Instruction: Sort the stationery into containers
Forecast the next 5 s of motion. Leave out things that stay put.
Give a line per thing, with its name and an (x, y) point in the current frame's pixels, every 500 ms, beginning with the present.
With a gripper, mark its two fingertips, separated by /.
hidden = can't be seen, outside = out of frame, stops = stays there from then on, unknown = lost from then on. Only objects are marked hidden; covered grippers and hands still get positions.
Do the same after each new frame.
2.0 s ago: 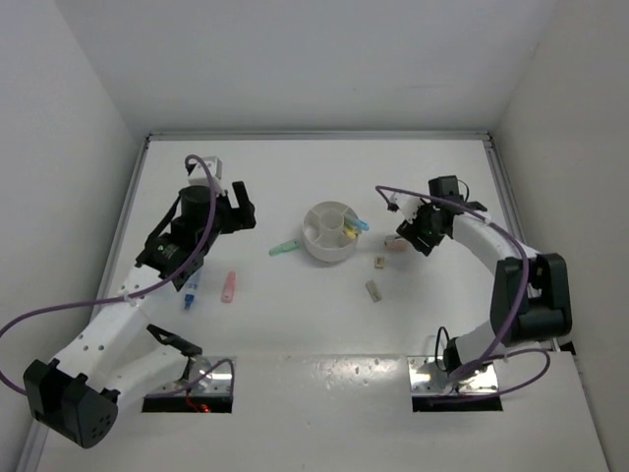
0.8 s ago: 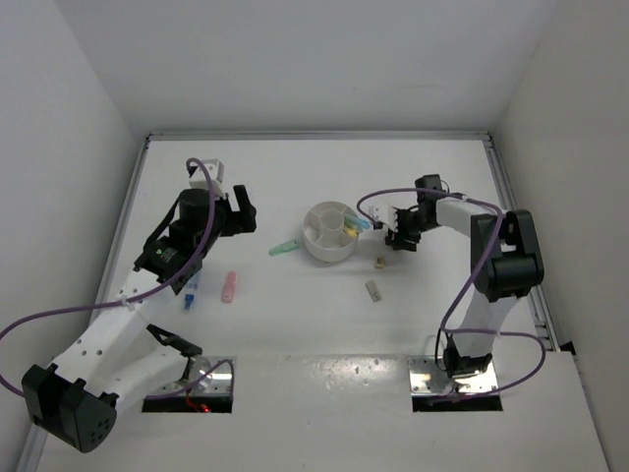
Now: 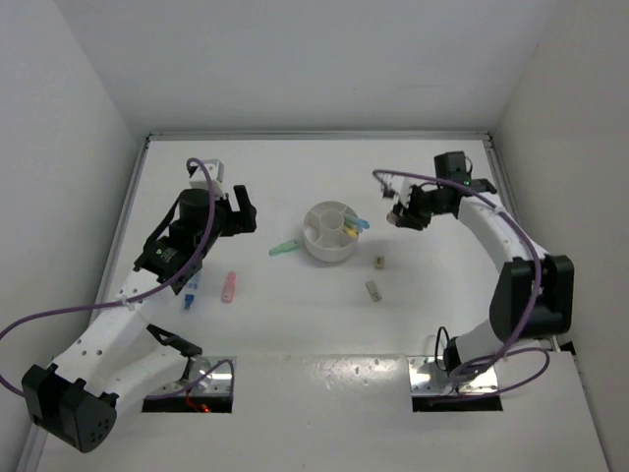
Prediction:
pink mini stapler: (398, 218) (342, 192) (316, 214) hidden (338, 239) (341, 241) (341, 242) (339, 242) stops
robot's left gripper: (221, 210)/(254, 209) (223, 211)/(256, 210) (223, 213)/(256, 212) (224, 213)/(257, 213) (224, 214)/(257, 213) (214, 211)/(249, 208) (212, 210)/(246, 207) (212, 210)/(246, 207) (225, 209)/(233, 208) (260, 238)/(285, 241) (275, 234)/(285, 240)
robot's right gripper: (396, 223)/(398, 214) (344, 198)/(345, 189) (314, 217)/(317, 210) (323, 230)/(325, 221) (337, 238)/(337, 229) (339, 243)/(339, 234) (337, 246)/(337, 233) (334, 247)/(334, 229) (324, 227)/(324, 226) (348, 215)/(365, 191) (356, 220)/(375, 196)

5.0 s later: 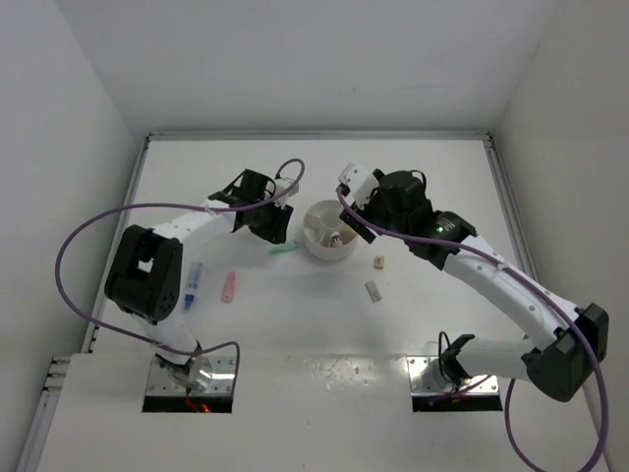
green highlighter: (284, 248) (284, 248) hidden (296, 194) (307, 196) (311, 217) (314, 225) (317, 234) (321, 241) (325, 244) (326, 244)
blue highlighter: hidden (357, 222) (357, 222) (357, 222) (357, 222) (357, 222) (357, 222) (357, 222) (354, 211) stops
robot's left gripper: (275, 234)/(285, 240) (273, 242)/(286, 252) (274, 244)/(275, 244) (292, 204)/(294, 205) (312, 207)/(314, 206) (312, 227)/(314, 226) (314, 237)/(315, 236) (320, 244)/(322, 242) (319, 247)/(327, 241) (306, 218)/(307, 218) (207, 303)/(237, 286)

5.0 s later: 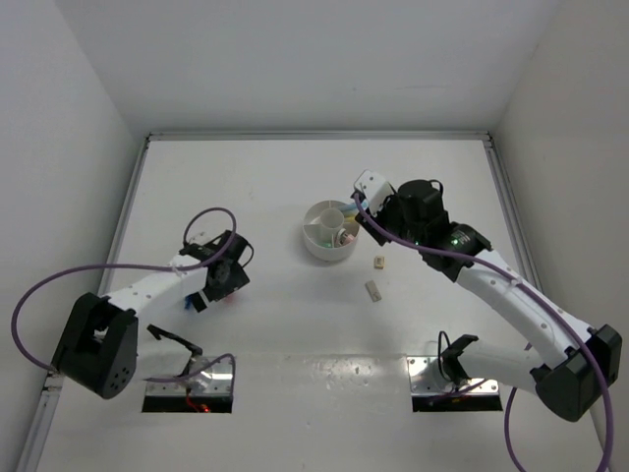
pink highlighter: (229, 286) (229, 286) (238, 285) (305, 238) (324, 220) (315, 220) (316, 217) hidden (316, 239) stops
robot's left gripper: (206, 304)/(236, 287) (219, 292)/(240, 283) (236, 284)/(243, 281) (305, 229)/(313, 229) (321, 219)/(329, 221) (308, 217)/(316, 218) (312, 215)/(319, 216) (311, 217)/(320, 218) (212, 226)/(235, 199) (196, 282)/(197, 278) (197, 284)/(200, 262)
robot's right gripper: (366, 221)/(378, 206) (367, 221)/(379, 206) (367, 223)/(380, 207) (372, 217)/(372, 217) stops

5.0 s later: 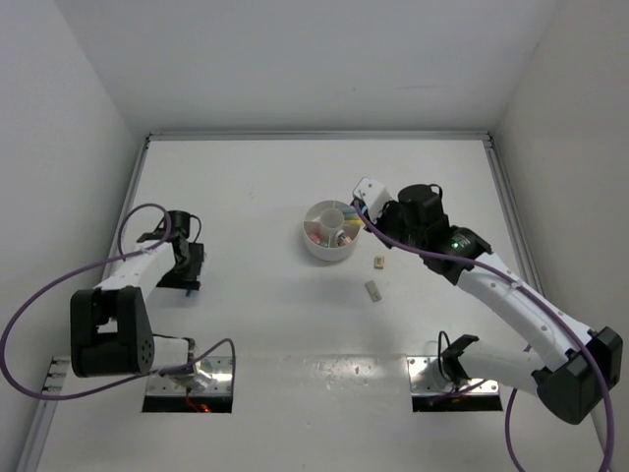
clear bottle with blue cap: (196, 275) (194, 274) (194, 274) (195, 274) (193, 274) (195, 272) (195, 270) (198, 268) (254, 207) (312, 197) (337, 191)
robot's left gripper: (197, 284)/(200, 261) (193, 282)/(195, 257) (193, 280)/(195, 255) (198, 283)/(194, 259) (192, 286)/(188, 268) (190, 281)/(188, 272) (191, 283)/(191, 274) (192, 280)/(193, 271) (245, 201)/(254, 196) (321, 180)/(328, 185) (341, 185)/(348, 191)

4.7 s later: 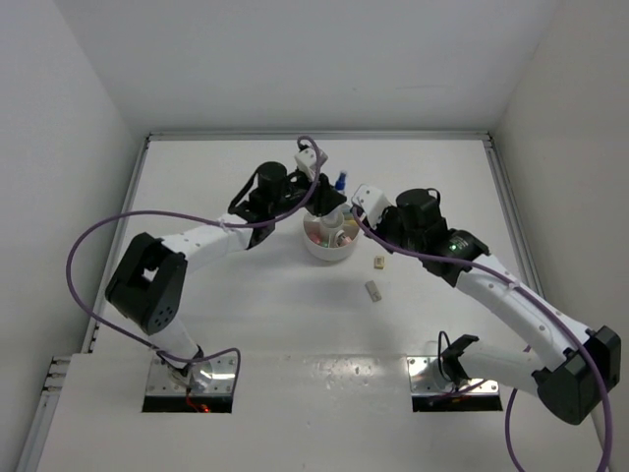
pink mini stapler: (343, 239) (343, 239) (343, 239) (343, 239) (343, 239) (343, 239) (343, 239) (343, 238) (343, 238) hidden (348, 217)
pink highlighter: (316, 239) (316, 239) (316, 239) (316, 239) (316, 239) (316, 239) (316, 239) (316, 239) (319, 241) (332, 244) (340, 242)
clear bottle with blue cap: (336, 193) (338, 190) (339, 191) (337, 199) (332, 216) stops
blue highlighter: (355, 210) (355, 210) (355, 210) (355, 210) (355, 210) (355, 210) (355, 210) (354, 209) (351, 207) (335, 199) (323, 199)
yellow highlighter: (354, 222) (354, 222) (354, 222) (354, 222) (354, 222) (354, 222) (354, 222) hidden hidden (344, 206) (334, 201)
robot's left gripper: (338, 190)/(345, 196) (341, 188)/(348, 193) (342, 187)/(350, 192) (338, 194)/(346, 200) (328, 176)/(352, 193) (265, 168)/(294, 166) (223, 189)/(257, 185) (224, 192)/(258, 190) stops
robot's right gripper: (371, 228)/(372, 227) (371, 229)/(372, 228) (372, 229)/(373, 228) (371, 229)/(373, 227) (371, 230)/(374, 226) (369, 246)/(377, 234) (390, 281)/(393, 259) (375, 256)/(378, 236) (378, 268)/(381, 248) (379, 268)/(381, 255) (380, 264)/(381, 257)

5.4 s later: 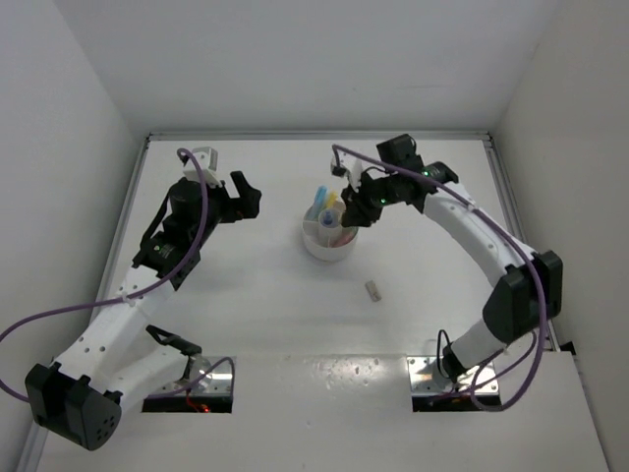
robot's left gripper: (225, 193)/(259, 191) (225, 194)/(259, 192) (225, 194)/(259, 192) (225, 194)/(258, 192) (225, 194)/(258, 192) (225, 194)/(258, 192) (281, 212)/(281, 212) (361, 273)/(391, 269) (365, 284)/(385, 278) (369, 288)/(388, 282) (373, 291)/(383, 289)
robot's right gripper: (345, 222)/(347, 215) (315, 223)/(320, 221) (315, 230)/(322, 228) (318, 235)/(325, 233) (317, 236)/(326, 233) (317, 236)/(326, 233) (348, 206)/(367, 191) (413, 193)/(437, 187) (443, 179)/(447, 178) (446, 180)/(451, 179) (449, 179)/(454, 178)

